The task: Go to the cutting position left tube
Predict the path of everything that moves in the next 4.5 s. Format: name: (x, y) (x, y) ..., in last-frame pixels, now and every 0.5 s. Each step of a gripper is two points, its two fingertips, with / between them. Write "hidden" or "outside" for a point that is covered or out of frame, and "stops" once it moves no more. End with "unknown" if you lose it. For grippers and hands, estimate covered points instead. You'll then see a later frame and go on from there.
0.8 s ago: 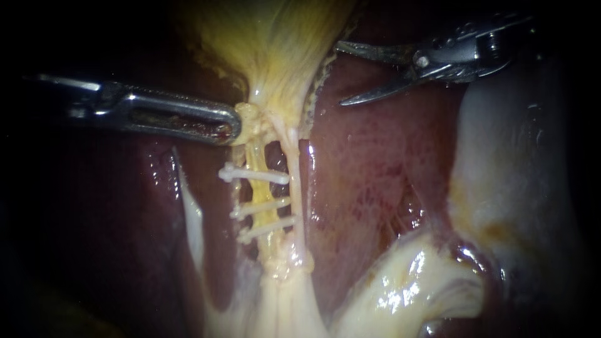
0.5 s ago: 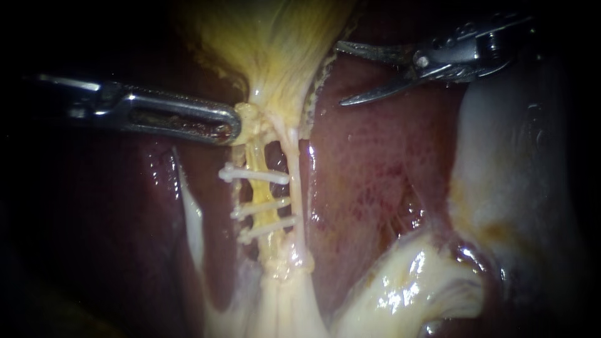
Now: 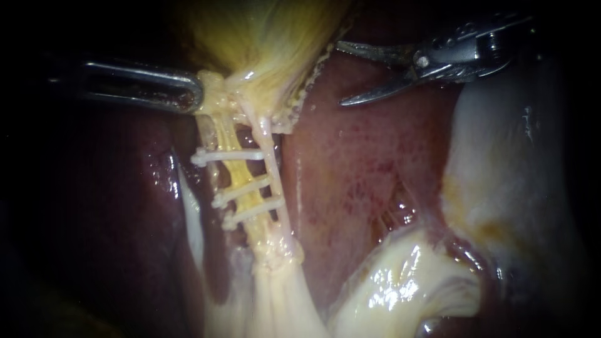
yellow duct tube: (241, 178) (241, 178) (241, 178) (240, 178) (240, 178) (239, 179) (239, 180) (239, 181) (228, 181) (212, 183)
white surgical clip: (227, 156) (227, 155) (226, 155) (225, 155) (225, 155) (224, 156) (224, 156) (224, 157) (212, 155) (203, 161)
white surgical clip: (241, 191) (241, 190) (241, 190) (240, 190) (240, 190) (239, 192) (239, 193) (239, 193) (229, 195) (209, 205)
white surgical clip: (253, 212) (252, 212) (252, 211) (252, 211) (252, 211) (250, 212) (250, 213) (251, 214) (241, 212) (227, 219)
right gripper: (334, 45)/(340, 103) (322, 72)/(328, 131) (309, 100)/(315, 159) (291, 131)/(298, 190) (266, 164)/(273, 222) (250, 167)/(254, 218) (245, 171)/(240, 215) (240, 176)/(226, 212) (191, 164)/(183, 199) (160, 173)/(162, 207)

